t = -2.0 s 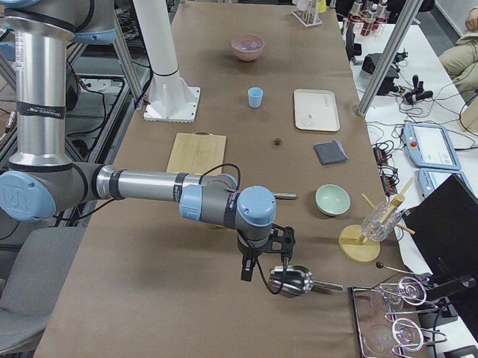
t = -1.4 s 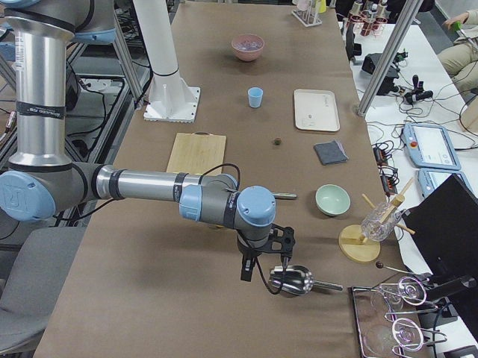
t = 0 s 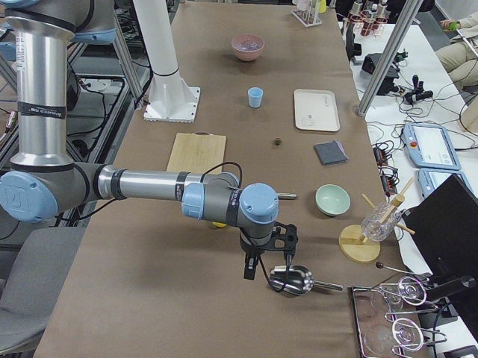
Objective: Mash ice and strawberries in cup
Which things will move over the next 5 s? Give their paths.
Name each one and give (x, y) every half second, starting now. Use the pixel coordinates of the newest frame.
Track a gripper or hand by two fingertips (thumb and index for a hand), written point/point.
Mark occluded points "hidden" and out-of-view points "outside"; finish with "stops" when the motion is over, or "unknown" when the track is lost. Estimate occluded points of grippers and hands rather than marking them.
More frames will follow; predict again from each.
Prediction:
person's hand: (445, 26)/(439, 24) (441, 28)/(435, 26) (437, 31)/(430, 28) (431, 32)/(425, 30) (428, 34)/(422, 31) (429, 34)/(423, 31) (431, 34)/(425, 32) (433, 34)/(426, 32) stops
robot's left gripper: outside/(270, 3) outside/(270, 3) outside/(270, 3) outside/(271, 3) outside/(277, 2) (281, 1)/(278, 8) (275, 14)/(272, 19) (262, 30)/(260, 34) (253, 39)/(251, 43) (250, 45)/(248, 47) (250, 47)/(248, 50)

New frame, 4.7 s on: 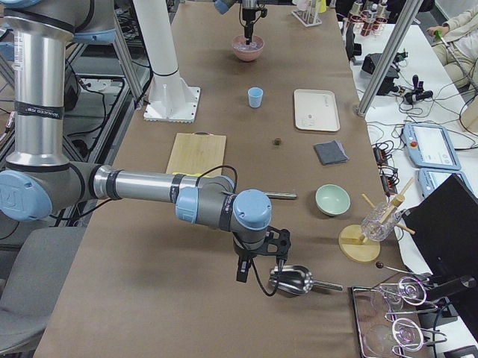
clear ice cube: (243, 48) (243, 48) (243, 48) (243, 48) (243, 48) (243, 48) (243, 48) (244, 48) (247, 45) (255, 42) (264, 41)
person's hand: (435, 34)/(428, 32) (436, 34)/(430, 32) (438, 34)/(431, 32) (440, 34)/(433, 31) (442, 34)/(435, 31) (444, 33)/(437, 31) stops
robot's left gripper: (250, 46)/(248, 48) (249, 48)/(247, 50) (247, 50)/(245, 53) (246, 51)/(245, 53) (246, 51)/(244, 54) (245, 51)/(244, 54) (245, 53)/(243, 55) (244, 54)/(242, 55) (245, 51)/(244, 52) (255, 40)/(254, 41) (265, 43)/(264, 43)

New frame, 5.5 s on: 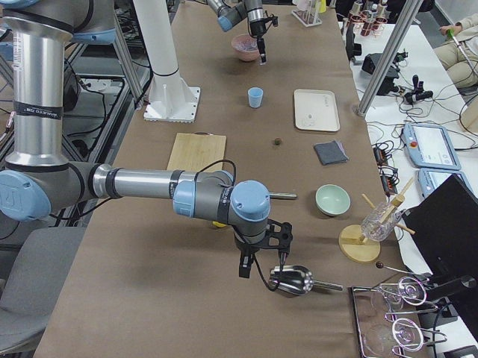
clear ice cube: (263, 63) (260, 75) (257, 88) hidden hidden hidden hidden hidden hidden hidden hidden
robot's left gripper: (264, 66)/(263, 66) (261, 84)/(260, 85) (257, 90)/(257, 91) (260, 82)/(259, 85) (264, 55)/(262, 61) (256, 39)/(253, 45) (249, 40)/(245, 46) (244, 46)/(241, 50) (240, 47)/(237, 50) stops

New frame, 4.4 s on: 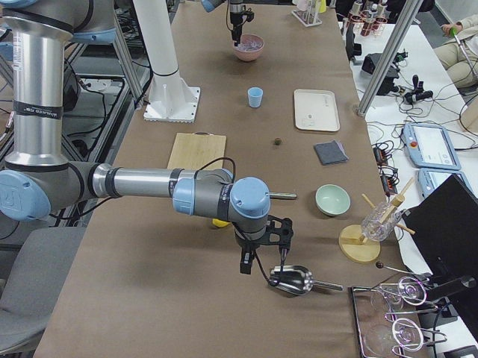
clear ice cube: (238, 47) (238, 47) (238, 47) (238, 47) (238, 47) (244, 42) (249, 38) (253, 45) (257, 62) (261, 80) hidden
robot's left gripper: (239, 47)/(237, 50) (239, 48)/(236, 51) (239, 49)/(236, 52) (239, 50)/(237, 53) (239, 51)/(238, 52) (241, 46)/(240, 48) (248, 39)/(247, 40) (258, 42)/(257, 43) (257, 64)/(257, 64) (259, 82)/(259, 83) (256, 90)/(255, 92)

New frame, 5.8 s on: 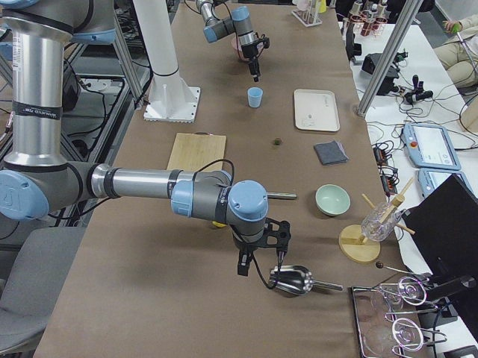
robot's left gripper: (259, 79)/(257, 84) (269, 51)/(266, 59) (262, 31)/(260, 40) (259, 34)/(258, 42) (256, 42)/(255, 50) (256, 44)/(254, 52) (257, 46)/(256, 54) (257, 46)/(255, 54) (257, 46)/(255, 54) (257, 49)/(255, 53) (256, 50)/(256, 52)

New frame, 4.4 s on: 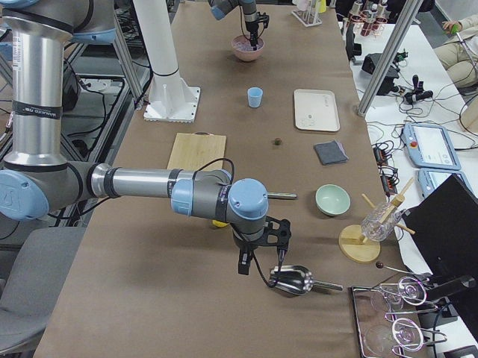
clear ice cube: (255, 48) (255, 48) (256, 48) (258, 45) (261, 42) (260, 53) (258, 69) (255, 84) hidden hidden hidden
robot's left gripper: (257, 48)/(255, 54) (256, 50)/(255, 53) (256, 49)/(255, 51) (254, 40)/(253, 42) (260, 39)/(260, 41) (260, 61)/(260, 63) (254, 84)/(253, 86) (254, 89)/(254, 91) (255, 92)/(254, 94) (255, 85)/(253, 93) (262, 66)/(259, 74)
robot's right gripper: (251, 239)/(246, 268) (251, 239)/(246, 267) (251, 239)/(247, 267) (251, 238)/(247, 267) (251, 238)/(247, 266) (251, 238)/(246, 267) (251, 239)/(246, 267) (251, 239)/(246, 267) (251, 239)/(246, 267) (256, 231)/(252, 259) (282, 186)/(282, 212)

